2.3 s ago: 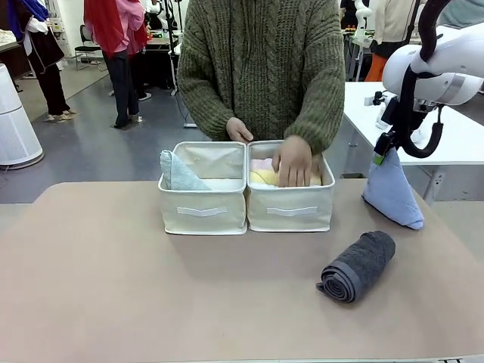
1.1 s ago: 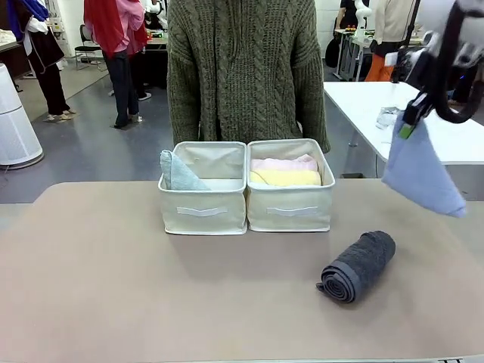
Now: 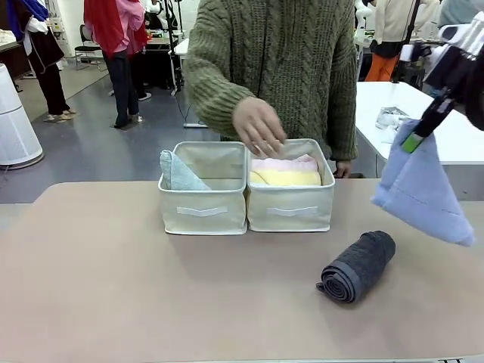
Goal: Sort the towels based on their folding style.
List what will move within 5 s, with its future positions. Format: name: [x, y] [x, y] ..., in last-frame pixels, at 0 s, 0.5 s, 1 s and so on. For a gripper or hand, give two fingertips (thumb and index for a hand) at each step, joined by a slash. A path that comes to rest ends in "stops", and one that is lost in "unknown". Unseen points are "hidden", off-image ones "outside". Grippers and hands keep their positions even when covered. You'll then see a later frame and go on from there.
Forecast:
blue triangle-folded towel: [420, 191] [446, 184] [472, 177] [482, 174] [482, 172] [482, 172] [482, 171] [470, 196] [463, 207] stops
dark gray rolled towel: [358, 267] [358, 267] [358, 267] [355, 241] [352, 197] [309, 139] [298, 153] [291, 170] [289, 180] [289, 190] [289, 201]
hand on the left: [285, 139]/[284, 154] [309, 190]/[314, 210] [333, 240]/[343, 265] [333, 237]/[344, 259] [318, 197]/[324, 211] [269, 145]/[282, 160] [262, 150]/[271, 163] [265, 163]/[267, 178] [266, 171]/[266, 186] [266, 176]/[269, 192] [265, 182]/[269, 197]
hand on the right: [338, 177]/[343, 181] [337, 171]/[340, 176] [336, 166]/[338, 171] outside outside [342, 145]/[336, 154] [314, 136]/[319, 150] [298, 151]/[302, 165] [291, 166]/[298, 180] [290, 170]/[300, 185] [287, 171]/[299, 189]
robot's right gripper: [407, 148]/[406, 150] outside outside outside outside outside outside [476, 152]/[476, 156] [462, 168]/[462, 173] stops

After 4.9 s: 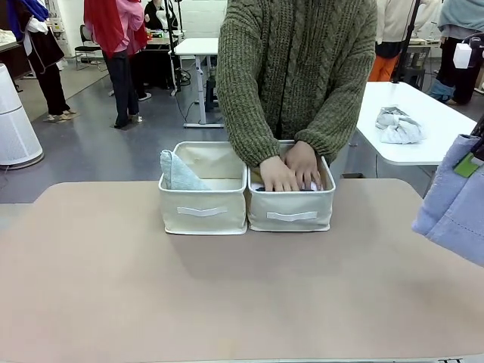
blue triangle-folded towel: [462, 207] [462, 207] [462, 207] [462, 207] [438, 194] [324, 137] [270, 123] [268, 121] [261, 120] [235, 121] [199, 126]
hand on the left: [265, 182]/[269, 197] [264, 182]/[267, 197] [262, 180]/[264, 195] [258, 161]/[261, 175] [255, 100]/[253, 114] outside outside outside outside outside outside
hand on the right: [287, 170]/[299, 188] [287, 172]/[296, 190] [294, 165]/[299, 182] [319, 137]/[324, 149] [332, 160]/[336, 165] outside outside outside [333, 176]/[338, 180] stops
robot's right gripper: [460, 169]/[461, 173] [460, 169]/[461, 173] [460, 169]/[460, 173] [460, 169]/[460, 173] [451, 158]/[451, 162] [288, 90]/[288, 94] [256, 80]/[255, 83] [253, 85]/[252, 88] [248, 85]/[247, 88] [217, 88]/[216, 91] [184, 94]/[184, 98]

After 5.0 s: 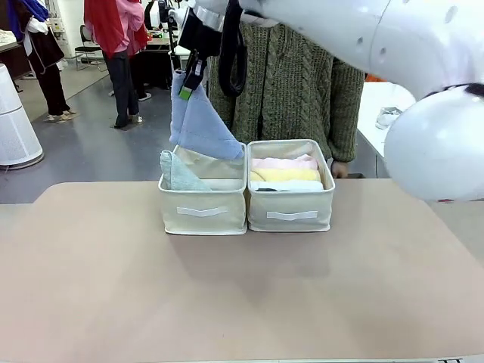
blue triangle-folded towel: [199, 126] [200, 132] [202, 135] [203, 138] [200, 146] [202, 155] [204, 164] [205, 169] [204, 180] stops
robot's right gripper: [184, 94]/[184, 98] [185, 99]/[185, 103] [188, 101]/[187, 105] [188, 108]/[188, 111] [186, 119]/[186, 123] [186, 133]/[186, 137] [188, 141]/[189, 144] [189, 147]/[189, 150] [189, 162]/[189, 165] [188, 170]/[188, 172] [188, 164]/[188, 169]

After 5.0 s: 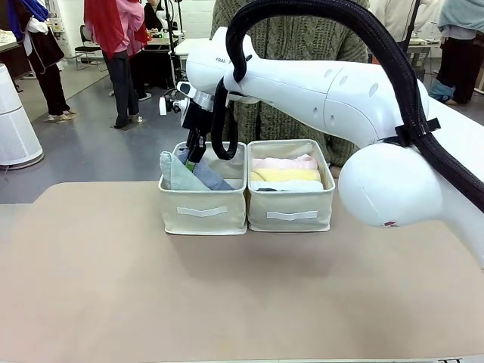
robot's right gripper: [188, 164]/[188, 169] [188, 161]/[189, 170] [189, 156]/[190, 170] [190, 153]/[191, 168] [200, 126]/[199, 140] [233, 126]/[226, 142] [267, 138]/[259, 158] [267, 137]/[258, 158] [267, 137]/[258, 158] [267, 137]/[258, 158] [320, 93]/[325, 107]

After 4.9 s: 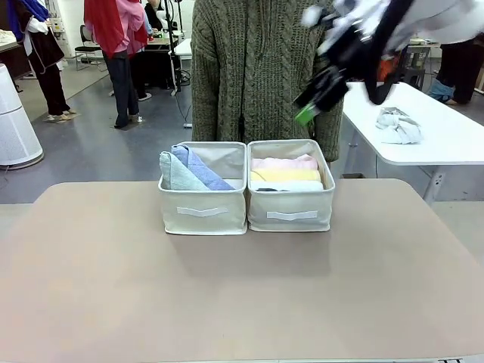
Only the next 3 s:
robot's right gripper: [300, 105]/[302, 120] [381, 95]/[395, 109] [421, 91]/[434, 104] [437, 84]/[451, 97] [468, 77]/outside [472, 74]/outside [472, 74]/outside

